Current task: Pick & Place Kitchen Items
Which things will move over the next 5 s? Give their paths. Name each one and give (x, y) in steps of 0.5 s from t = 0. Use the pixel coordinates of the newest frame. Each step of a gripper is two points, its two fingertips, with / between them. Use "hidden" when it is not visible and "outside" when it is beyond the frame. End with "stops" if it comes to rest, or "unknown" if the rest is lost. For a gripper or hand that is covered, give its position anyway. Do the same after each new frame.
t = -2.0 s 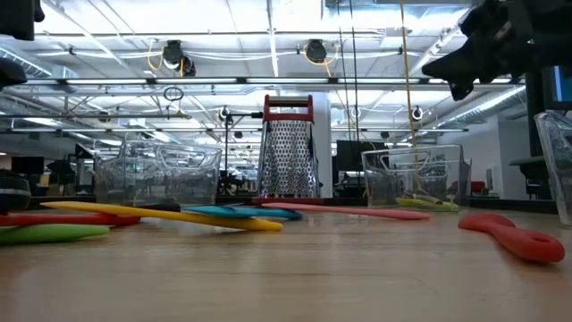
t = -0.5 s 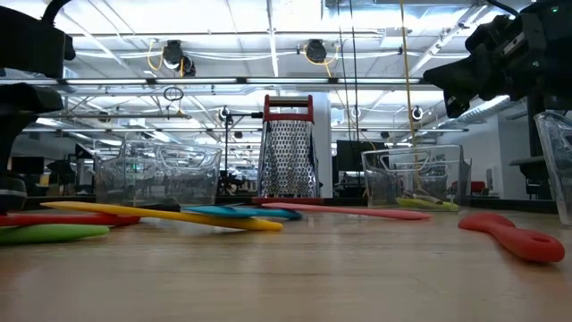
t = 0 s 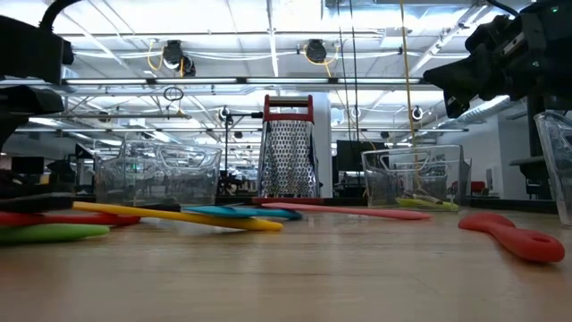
serrated steak knife with black handle: (11, 204) (13, 183) (100, 91) (210, 70) (238, 60) (210, 62) (194, 46) (223, 15) (211, 22) (203, 28) (209, 29)
robot's left gripper: outside outside (129, 97)/(121, 102) (245, 74)/(245, 77) (274, 33)/(276, 30) (268, 50)/(272, 40) (250, 66)/(257, 53) (277, 33)/(285, 18) (271, 45)/(279, 31) (254, 54)/(262, 41) (257, 56)/(265, 42)
robot's right gripper: (425, 75)/(425, 75) (425, 75)/(425, 75) (444, 50)/(444, 50) (452, 7)/(452, 7) outside (383, 1)/(383, 1) (371, 9)/(371, 9) (375, 6)/(372, 2) (341, 37)/(329, 19) (294, 57)/(289, 30) (291, 64)/(287, 39)

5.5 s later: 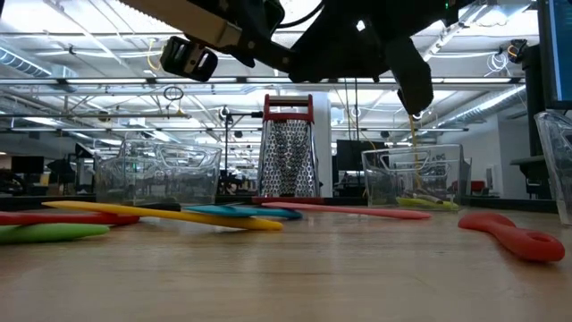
serrated steak knife with black handle: (214, 30) (214, 31) (213, 34) (212, 52) (210, 69) (218, 78) (240, 50) (268, 2) hidden hidden hidden
robot's left gripper: (256, 60)/(265, 47) (256, 61)/(264, 49) (252, 68)/(262, 50) (257, 75)/(267, 57) (289, 80)/(307, 47) (285, 39)/(294, 9) outside outside outside outside outside
robot's right gripper: (292, 70)/(289, 58) (292, 71)/(290, 63) (292, 73)/(290, 65) (299, 85)/(296, 77) (315, 110)/(310, 102) (317, 121)/(314, 115) (297, 74)/(298, 72) (292, 14)/(293, 16) outside outside outside

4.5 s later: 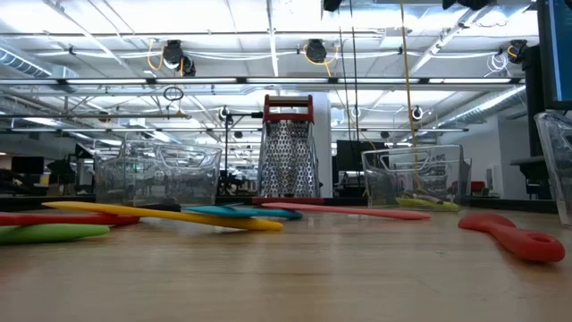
serrated steak knife with black handle: hidden hidden hidden hidden (223, 1) (218, 3) (216, 20) (214, 41) (199, 79) (177, 128) (150, 143)
robot's left gripper: outside outside outside outside outside outside (277, 22)/(280, 15) (240, 47)/(243, 42) (204, 107)/(208, 104) (185, 138)/(190, 135) (159, 154)/(164, 151)
robot's right gripper: outside outside outside outside outside outside (282, 3)/(282, 24) (297, 33)/(293, 43) (346, 16)/(344, 17) outside outside

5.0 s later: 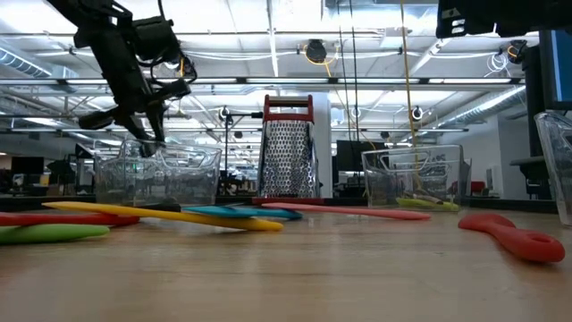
serrated steak knife with black handle: (150, 143) (147, 154) (144, 172) (145, 188) (146, 196) (148, 202) stops
robot's left gripper: (159, 154)/(164, 151) (154, 163)/(160, 161) (152, 180)/(158, 179) (152, 198)/(158, 197) (139, 201)/(159, 198) (156, 172)/(172, 166) (185, 85)/(191, 77) (168, 73)/(169, 63) (139, 161)/(133, 160) (155, 190)/(145, 194) (165, 190)/(158, 194)
robot's right gripper: outside outside outside outside outside outside outside outside (437, 10)/(437, 10) (438, 13)/(438, 13) (442, 9)/(442, 9)

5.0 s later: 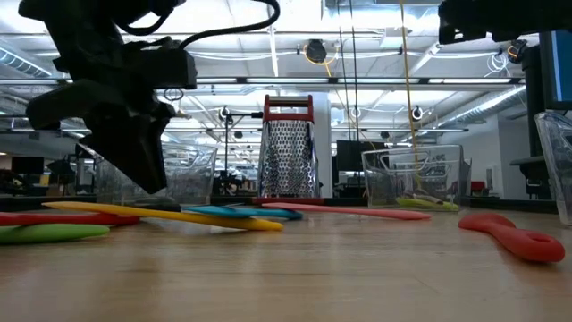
robot's left gripper: (165, 190)/(158, 194) (164, 190)/(158, 193) (173, 189)/(167, 192) (165, 193)/(158, 195) (166, 192)/(159, 195) (175, 186)/(160, 196) (175, 189)/(148, 200) (188, 189)/(162, 198) (186, 190)/(159, 199) (185, 223)/(153, 238) (174, 229)/(163, 234)
robot's right gripper: (442, 9)/(442, 9) outside outside stops

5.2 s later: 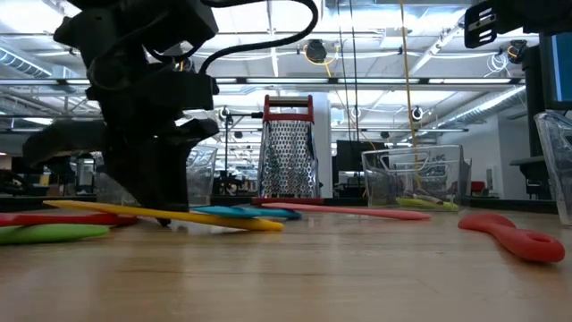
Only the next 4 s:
black-handled knife: (181, 209) (198, 146) (206, 104) (141, 103) (140, 79) (140, 79) (148, 104) (145, 130) (142, 146)
robot's left gripper: (186, 219)/(177, 224) (214, 152)/(209, 155) (204, 112)/(206, 114) (149, 109)/(154, 112) (151, 88)/(158, 89) (141, 87)/(149, 87) (150, 112)/(157, 113) (129, 141)/(136, 143) (139, 151)/(146, 152)
robot's right gripper: outside outside outside outside outside (492, 2)/(492, 2) (493, 8)/(493, 8) (497, 22)/(497, 22) (497, 22)/(497, 22)

